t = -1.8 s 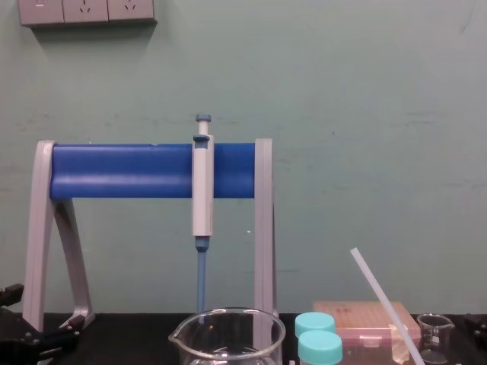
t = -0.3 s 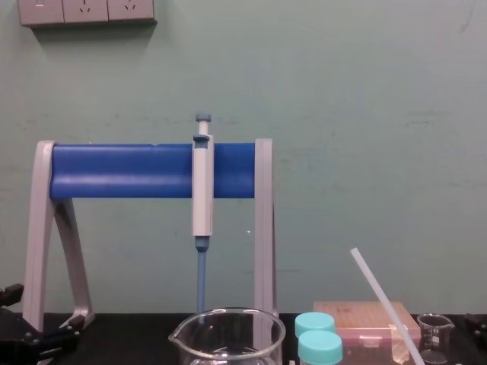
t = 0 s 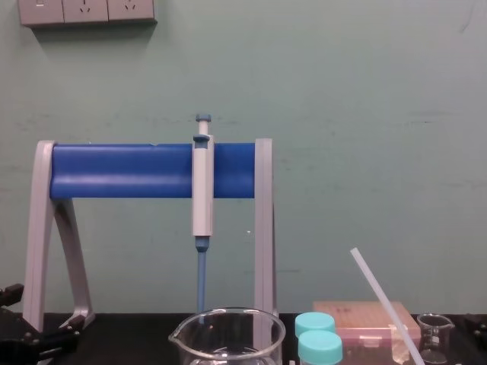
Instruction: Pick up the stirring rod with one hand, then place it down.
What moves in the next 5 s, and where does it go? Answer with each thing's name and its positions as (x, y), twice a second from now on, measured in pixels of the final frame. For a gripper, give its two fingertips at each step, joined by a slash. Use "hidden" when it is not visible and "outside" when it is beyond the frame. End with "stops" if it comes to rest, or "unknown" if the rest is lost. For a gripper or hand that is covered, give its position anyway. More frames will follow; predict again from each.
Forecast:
right black gripper: (454, 324)/(485, 300) (454, 323)/(485, 298) (457, 253)/(485, 228) (410, 254)/(450, 228) (369, 260)/(415, 233) (351, 282)/(393, 260) (344, 299)/(384, 278) (345, 306)/(383, 286) (347, 304)/(380, 287) (352, 301)/(376, 288) (359, 297)/(374, 289)

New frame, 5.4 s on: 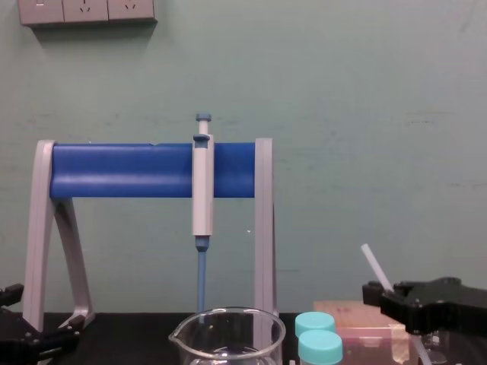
white stirring rod: (414, 336) (407, 287) (413, 239) (441, 220) (461, 239) (466, 249) stops
right black gripper: (365, 294)/(371, 290) (361, 238)/(368, 234) (370, 186)/(377, 182) (401, 168)/(409, 163) (423, 185)/(432, 180) (428, 195)/(437, 190) stops

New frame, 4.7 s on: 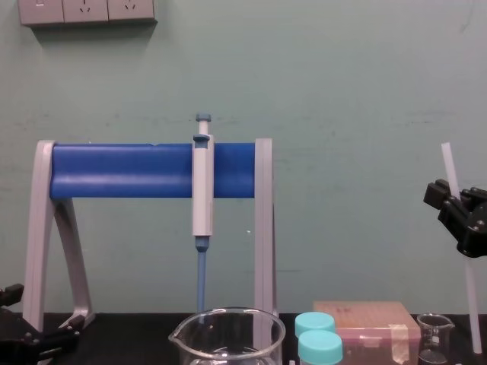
white stirring rod: (465, 248) (465, 248) (465, 248) (465, 248) (463, 248) (441, 242) (426, 246) (419, 267) (425, 287) (424, 302) (422, 316)
right black gripper: (427, 194)/(436, 189) (427, 194)/(436, 189) (427, 194)/(436, 189) (427, 194)/(436, 189) (426, 194)/(435, 189) (402, 188)/(411, 182) (384, 190)/(393, 184) (376, 211)/(385, 205) (384, 231)/(391, 226) (382, 247)/(390, 241) (380, 262)/(388, 257)

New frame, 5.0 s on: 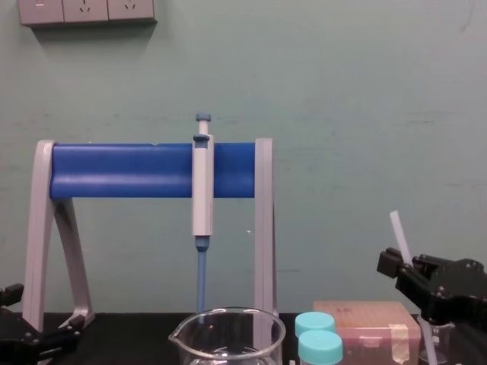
white stirring rod: (422, 316) (422, 328) (422, 335) (417, 335) (408, 335) stops
right black gripper: (380, 262)/(388, 257) (378, 276)/(385, 271) (376, 284)/(383, 279) (370, 286)/(384, 277) (360, 290)/(388, 271) (357, 293)/(392, 269) (354, 287)/(392, 261) (362, 252)/(404, 229) (391, 195)/(439, 178) (452, 228)/(479, 212) (477, 291)/(485, 272)

